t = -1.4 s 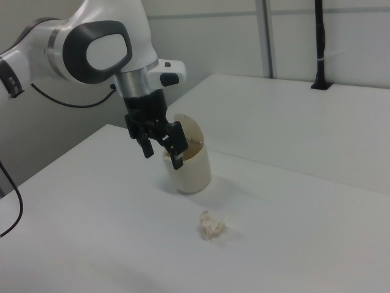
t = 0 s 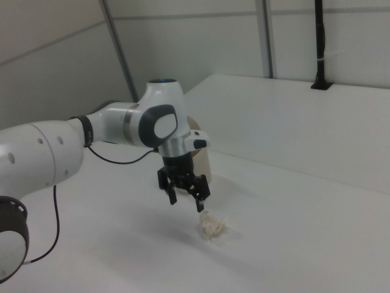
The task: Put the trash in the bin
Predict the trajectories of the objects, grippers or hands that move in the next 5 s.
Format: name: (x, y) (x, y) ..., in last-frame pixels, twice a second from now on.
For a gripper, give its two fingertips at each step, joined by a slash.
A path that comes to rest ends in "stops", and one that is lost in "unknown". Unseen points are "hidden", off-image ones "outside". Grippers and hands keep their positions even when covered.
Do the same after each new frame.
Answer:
crumpled white tissue: (211, 226) (214, 224) (216, 222) (220, 216) (218, 203) (206, 178) (195, 153) (189, 139) hidden hidden hidden
gripper: (200, 210)/(176, 203) (219, 222)/(202, 218) (218, 229)/(207, 226) (214, 225)/(214, 225) (210, 210)/(210, 210) (192, 169)/(192, 169) (187, 145)/(187, 145) (179, 153)/(176, 153) (182, 157)/(166, 156) (195, 169)/(171, 165) (203, 159)/(178, 152)

